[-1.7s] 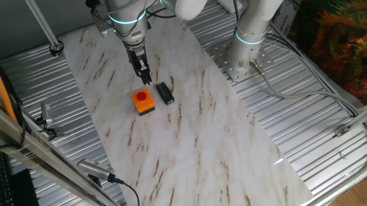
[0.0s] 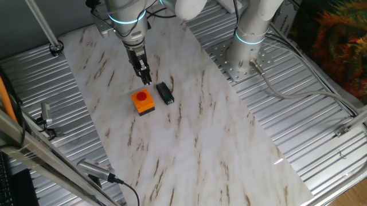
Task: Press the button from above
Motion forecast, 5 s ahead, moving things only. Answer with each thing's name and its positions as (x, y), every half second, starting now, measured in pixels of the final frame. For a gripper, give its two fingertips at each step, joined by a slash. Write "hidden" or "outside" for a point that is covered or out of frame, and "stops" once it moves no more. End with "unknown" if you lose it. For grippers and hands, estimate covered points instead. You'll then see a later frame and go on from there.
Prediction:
gripper: (147, 85)/(136, 66) (147, 84)/(136, 66) (145, 83)/(138, 72) (143, 78)/(142, 76) (142, 79)/(142, 79) (139, 86)/(139, 86) stops

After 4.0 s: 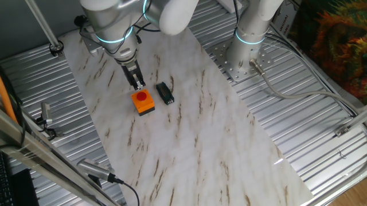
gripper: (139, 89)/(139, 89) (139, 88)/(139, 88) (139, 89)/(139, 89) (140, 96)/(140, 96) (142, 96)/(142, 96) (142, 97)/(142, 97) (141, 97)/(141, 97) (142, 97)/(142, 97) (142, 95)/(142, 95) (142, 91)/(142, 91) (142, 91)/(142, 91)

